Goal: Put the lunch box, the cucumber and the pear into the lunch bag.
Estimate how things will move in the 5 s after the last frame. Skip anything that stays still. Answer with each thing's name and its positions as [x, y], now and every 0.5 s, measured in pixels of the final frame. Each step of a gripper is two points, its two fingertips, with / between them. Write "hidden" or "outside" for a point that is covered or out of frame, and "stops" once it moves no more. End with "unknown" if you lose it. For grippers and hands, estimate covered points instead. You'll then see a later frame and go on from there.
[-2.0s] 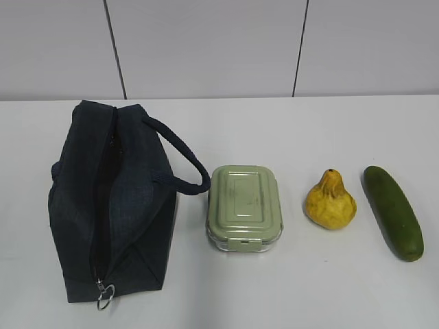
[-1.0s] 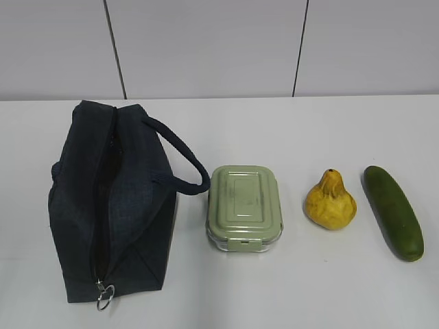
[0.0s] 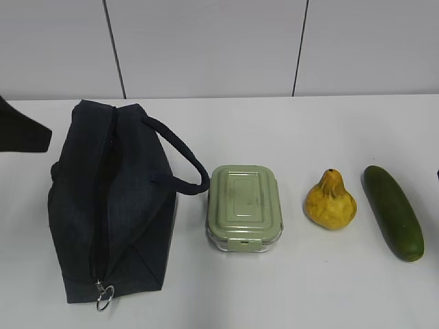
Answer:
green cucumber: [394, 212] [394, 212] [394, 212] [394, 212] [395, 211] [389, 162] [362, 109] [320, 105] [243, 55] [151, 36] [94, 53]
robot's left gripper: [20, 142]/[43, 142] [25, 158]/[45, 155] [20, 162]/[41, 159] [19, 163]/[40, 160] [18, 161]/[40, 158] [14, 183]/[35, 181] [24, 190]/[46, 187] [71, 197]/[84, 197] [76, 205]/[76, 205] [61, 200]/[61, 200] [48, 200]/[48, 200]
robot's right gripper: outside [414, 160]/outside [392, 161]/[423, 162] [371, 169]/[398, 169] [371, 195]/[394, 194] [368, 154]/[388, 154] [336, 83]/[356, 83] [291, 85]/[311, 85] [217, 20]/[238, 22] outside outside/[80, 1]

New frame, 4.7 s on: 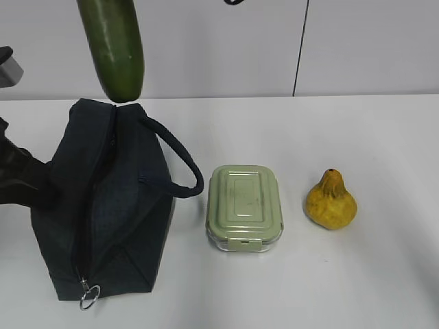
green cucumber: [110, 31] [83, 70] [85, 93] [91, 114] hidden hidden hidden hidden hidden hidden hidden
yellow pear: [331, 203] [331, 203] [331, 203] [331, 203] [331, 203] [331, 203] [331, 203] [331, 203] [331, 201] [273, 138] [120, 108]
robot's right gripper: outside [48, 25]/[68, 22] [49, 48]/[68, 45] [46, 57]/[74, 51] [148, 47]/[176, 43] [272, 116]/[300, 104] [300, 173]/[325, 158] [316, 183]/[342, 169] [327, 191]/[336, 186] [305, 125]/[314, 121] [118, 82]/[129, 79]

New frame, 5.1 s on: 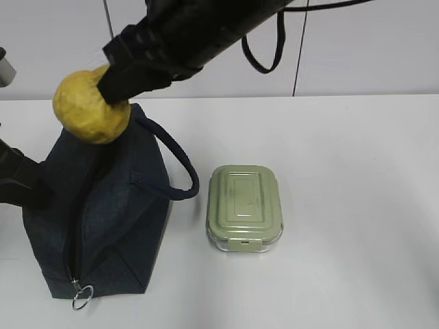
green-lidded lunch box: [244, 208] [244, 208] [244, 208] [244, 208] [244, 208] [244, 208] [244, 208] [244, 209] [250, 155] [229, 123] [188, 135]
yellow pear: [93, 105] [98, 150] hidden hidden hidden hidden hidden hidden hidden hidden hidden
robot's right gripper: [112, 92]/[122, 89] [116, 154]/[125, 150] [128, 125]/[154, 115] [274, 158]/[294, 166] [265, 188]/[286, 204] [259, 192]/[278, 209] [255, 197]/[274, 213] [257, 200]/[269, 210] [276, 155]/[288, 165] [196, 43]/[212, 58] [130, 80]/[156, 82]

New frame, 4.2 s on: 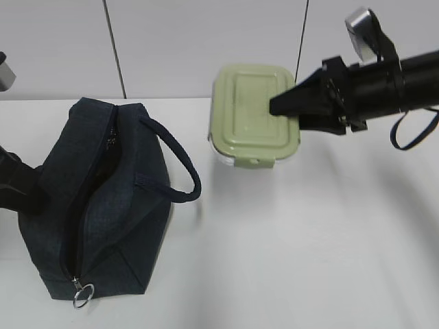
dark blue lunch bag: [99, 202] [100, 201] [101, 201] [102, 201] [103, 200] [99, 199] [96, 200] [95, 201] [112, 198] [182, 183] [201, 180]
green-lidded lunch box: [254, 115] [213, 128] [171, 140] [129, 153] [133, 166] [115, 179] [102, 192] [102, 195] [118, 194] [188, 189] [207, 188]
yellow pear: hidden hidden hidden [119, 212] hidden [142, 186] [135, 183] [132, 181] [135, 178] hidden hidden
robot's left gripper: [42, 207]/[42, 207] [42, 207]/[42, 207] [42, 206]/[42, 206] [41, 206]/[41, 206] [41, 206]/[41, 206] [41, 205]/[41, 205] [41, 205]/[41, 205] [41, 206]/[41, 206] [42, 201]/[42, 201] [117, 168]/[117, 168] [129, 149]/[147, 152]
robot's right gripper: [271, 109]/[281, 121] [154, 55]/[176, 62] [120, 89]/[147, 90] [135, 139]/[159, 131] [156, 161]/[178, 152] [107, 159]/[132, 153] [83, 167]/[121, 149] [119, 126]/[155, 108] [173, 144]/[174, 144] [249, 148]/[249, 148] [234, 129]/[268, 115]

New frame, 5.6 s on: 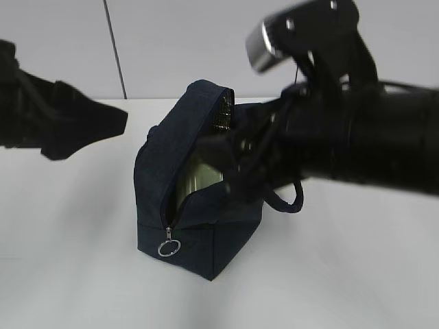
robot's left gripper: [82, 111]/[115, 123] [64, 159]/[96, 175] [65, 160]/[95, 176] [66, 161]/[94, 175] [66, 161]/[94, 175] [66, 161]/[94, 176] [66, 161]/[94, 176] [66, 161]/[94, 176] [65, 161]/[94, 177] [65, 163]/[93, 179] [94, 185]/[113, 201]
robot's right gripper: [205, 153]/[245, 125] [184, 276]/[218, 241] [160, 296]/[186, 268] [157, 265]/[184, 243] [152, 272]/[176, 250] [161, 273]/[175, 259] [168, 266]/[181, 254] [175, 259]/[178, 256] [180, 253]/[180, 253] [180, 224]/[180, 224] [170, 200]/[170, 200]

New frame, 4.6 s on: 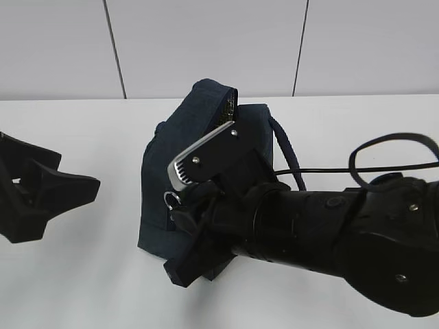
robot's left gripper: [66, 172]/[92, 188] [112, 194]/[130, 210] [80, 160]/[93, 171] [120, 199]/[128, 219] [132, 202]/[143, 218] [138, 201]/[148, 215] [148, 209]/[153, 217] [150, 213]/[150, 213] stops
robot's right gripper: [179, 215]/[179, 215] [165, 193]/[165, 193] [168, 182]/[168, 182] [168, 182]/[168, 182] [167, 181]/[167, 181] [167, 181]/[167, 181] [167, 181]/[167, 181] [162, 167]/[162, 167] [219, 96]/[219, 96] [239, 60]/[239, 60] [262, 113]/[262, 113]

